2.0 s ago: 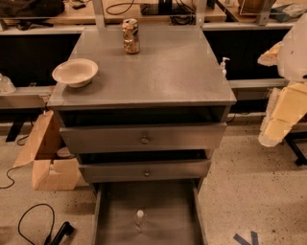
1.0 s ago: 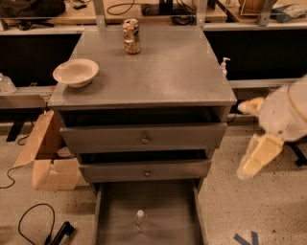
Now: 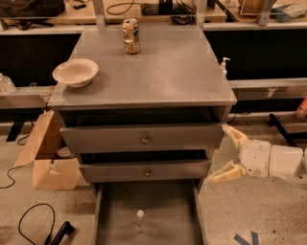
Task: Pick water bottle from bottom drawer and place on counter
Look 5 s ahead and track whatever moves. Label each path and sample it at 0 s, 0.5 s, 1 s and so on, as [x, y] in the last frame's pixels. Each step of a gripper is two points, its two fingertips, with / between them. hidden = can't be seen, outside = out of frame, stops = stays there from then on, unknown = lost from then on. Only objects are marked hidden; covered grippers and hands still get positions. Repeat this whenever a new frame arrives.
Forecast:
clear plastic water bottle: [140, 221] [140, 221] [140, 221] [140, 221] [140, 221] [140, 221] [140, 221] [140, 221] [139, 221] [147, 214] [161, 210]
robot gripper: [223, 126]/[208, 180] [218, 131]/[205, 184] [201, 144]/[190, 198] [181, 164]/[175, 216] [166, 178]/[162, 225] [159, 190]/[156, 236] [154, 199]/[152, 243] [144, 201]/[141, 238] [133, 208]/[131, 227] [142, 201]/[139, 215] [156, 194]/[152, 207]

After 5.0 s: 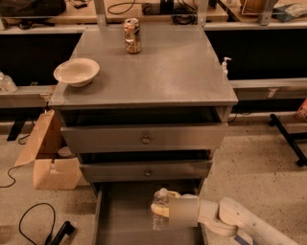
clear plastic water bottle: [161, 210] [177, 184] [199, 145] [201, 109] [200, 89] [190, 55] [182, 43] [178, 52] stops
robot gripper: [156, 194]/[152, 207] [173, 167]/[169, 180] [195, 126]/[189, 139] [197, 88]/[189, 100] [195, 69]/[187, 78] [186, 36]/[178, 44] [178, 25]/[171, 32] [172, 35]/[166, 42] [171, 35]/[165, 42] [171, 35]/[164, 42] [178, 31]/[160, 47]

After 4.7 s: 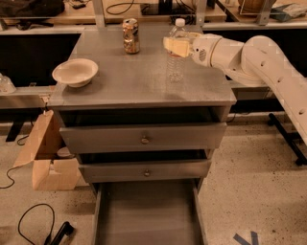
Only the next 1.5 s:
robot gripper: [171, 34]/[164, 42] [181, 29]/[159, 50] [198, 26]/[171, 52] [217, 23]/[192, 51]

